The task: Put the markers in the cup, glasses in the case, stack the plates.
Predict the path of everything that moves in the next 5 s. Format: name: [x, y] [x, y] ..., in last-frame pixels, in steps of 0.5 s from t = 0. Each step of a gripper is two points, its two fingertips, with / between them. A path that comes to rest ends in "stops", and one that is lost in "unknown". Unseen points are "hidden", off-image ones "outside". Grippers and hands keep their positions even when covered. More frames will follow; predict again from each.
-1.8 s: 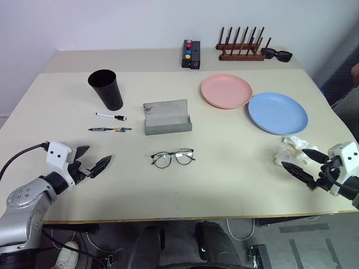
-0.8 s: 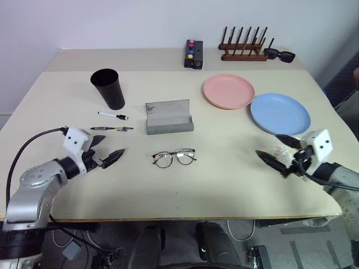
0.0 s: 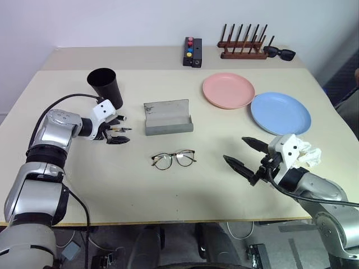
gray and yellow pen: [111, 129] [107, 138] [108, 82] [100, 53] [95, 52] [97, 54] [106, 90] hidden hidden hidden hidden
left gripper: [120, 123]/[130, 140] [124, 128]/[127, 133] [115, 59]/[119, 62] [98, 25]/[103, 27] [90, 24]/[96, 26] [92, 28]/[98, 30] [82, 28]/[105, 32] [100, 34]/[122, 43] [120, 74]/[135, 91] [127, 105]/[137, 125] [125, 114]/[132, 129]
right gripper: [241, 138]/[223, 155] [239, 138]/[221, 156] [233, 134]/[215, 152] [225, 133]/[208, 153] [221, 134]/[205, 154] [221, 134]/[204, 154] [221, 134]/[204, 154] [221, 134]/[204, 154] [218, 134]/[202, 154] stops

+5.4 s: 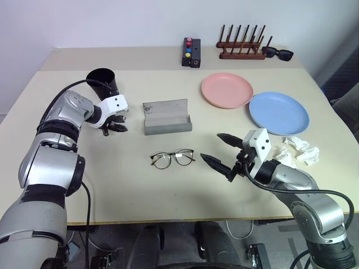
left gripper: [125, 120]/[128, 130] [126, 123]/[129, 127] [125, 121]/[129, 126] [125, 119]/[129, 128] [124, 118]/[129, 126] [124, 118]/[128, 123] [124, 122]/[126, 124] [124, 120]/[128, 129] [118, 117]/[123, 135] [121, 119]/[125, 132] [127, 123]/[130, 127]

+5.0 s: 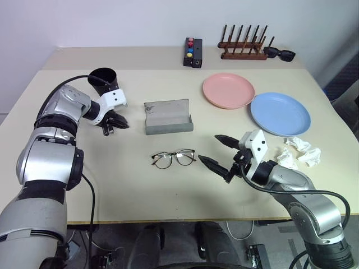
white marker with black cap: [108, 120] [110, 120] [110, 120] [109, 119] [108, 119] [61, 49] [80, 44] [89, 52] [101, 81] hidden hidden
left gripper: [127, 123]/[130, 127] [108, 116]/[119, 126] [98, 118]/[115, 125] [101, 117]/[113, 121] [101, 112]/[105, 113] [69, 66]/[74, 67] [78, 41]/[82, 41] [86, 49]/[91, 48] [84, 53]/[101, 52] [105, 43]/[129, 49] [134, 60]/[154, 76]
right gripper: [214, 136]/[197, 155] [213, 136]/[197, 156] [211, 138]/[195, 158] stops

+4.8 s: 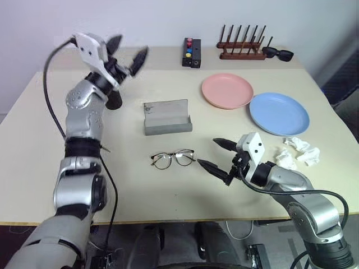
gray glasses case: [168, 118] [168, 118] [168, 118] [168, 118] [166, 118] [160, 124] [158, 137] [156, 140] stops
left gripper: [122, 35]/[148, 47] [151, 99]/[163, 120] [165, 127]/[171, 152] [152, 113]/[161, 131] [162, 124]/[164, 137] [155, 135]/[157, 141] [153, 149]/[155, 154] [151, 147]/[154, 155] [152, 126]/[157, 143] [167, 146]/[172, 165] [172, 156]/[176, 172]
right gripper: [212, 140]/[196, 159] [209, 142]/[194, 162] [207, 144]/[192, 165] [207, 144]/[191, 166] [207, 143]/[191, 164] [208, 145]/[192, 167] stops

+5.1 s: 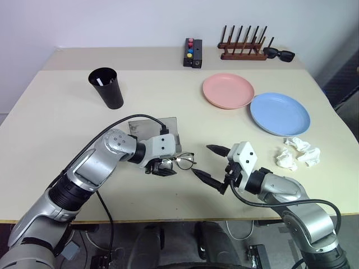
gray glasses case: [154, 137] [154, 137] [154, 137] [154, 137] [156, 139] [156, 139] [157, 140] [162, 148] [165, 153] [166, 156] [167, 160]
clear-lens eyeglasses: [174, 164] [170, 148] [165, 128] [154, 139] [157, 144] [156, 146] [157, 147] [161, 155] [164, 160] [164, 160] hidden
left gripper: [173, 157]/[177, 173] [169, 146]/[171, 150] [163, 122]/[165, 125] [153, 132]/[155, 136] [159, 137]/[161, 142] [156, 125]/[158, 136] [146, 109]/[148, 111] [149, 117]/[152, 119] [149, 127]/[151, 129] [157, 142]/[159, 145] [163, 159]/[164, 162]

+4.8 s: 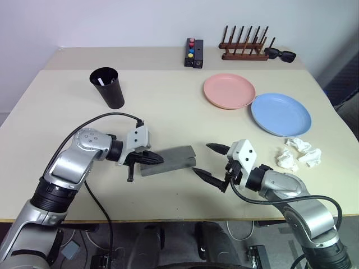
gray and yellow pen: [111, 92] [111, 92] [111, 92] [107, 93] [105, 94] [105, 94] [102, 95] [101, 95] [101, 95] [102, 94] [104, 93]
white marker with black cap: [103, 89] [103, 89] [103, 89] [100, 90] [97, 91] [97, 91] [93, 92] [93, 92] [93, 92] [94, 92] [96, 90]
gray glasses case: [167, 160] [167, 161] [167, 160] [165, 161] [163, 162] [163, 162] [156, 154] [155, 147] [155, 146] stops
left gripper: [162, 158]/[164, 161] [163, 161]/[165, 164] [156, 134]/[158, 137] [153, 137]/[155, 140] [155, 143]/[157, 146] [168, 160]/[171, 163] [159, 165]/[160, 167] [148, 132]/[149, 134] [144, 115]/[146, 117] [151, 123]/[153, 126] [156, 136]/[158, 139]
right gripper: [206, 145]/[192, 168] [206, 145]/[192, 169] [245, 128]/[228, 148] [245, 109]/[227, 131] [242, 92]/[223, 114] [233, 93]/[219, 114] [232, 95]/[220, 116] [235, 94]/[223, 115] [233, 94]/[221, 115] [220, 109]/[210, 132] [206, 131]/[197, 157]

